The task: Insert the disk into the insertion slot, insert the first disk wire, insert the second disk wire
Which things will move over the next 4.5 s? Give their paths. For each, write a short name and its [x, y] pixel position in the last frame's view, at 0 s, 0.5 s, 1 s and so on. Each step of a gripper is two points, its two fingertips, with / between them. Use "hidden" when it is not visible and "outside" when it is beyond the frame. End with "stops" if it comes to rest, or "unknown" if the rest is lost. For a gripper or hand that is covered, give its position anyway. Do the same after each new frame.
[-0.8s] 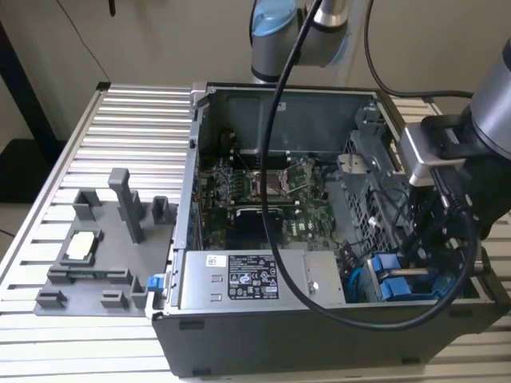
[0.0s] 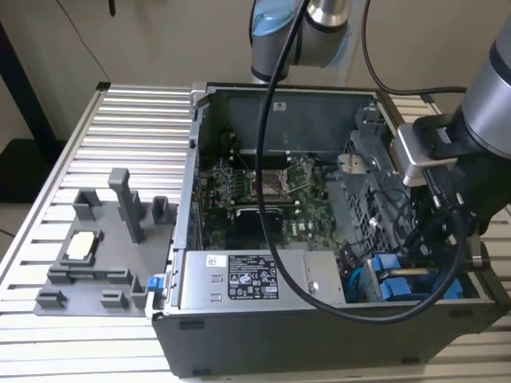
gripper: [406, 243]/[408, 246] [408, 243]/[409, 247] [406, 244]/[407, 247] [407, 244]/[408, 247] [408, 244]/[410, 248] [408, 245]/[409, 249] [407, 248]/[409, 251] [406, 250]/[407, 253] [403, 246]/[408, 258] [405, 241]/[411, 257]

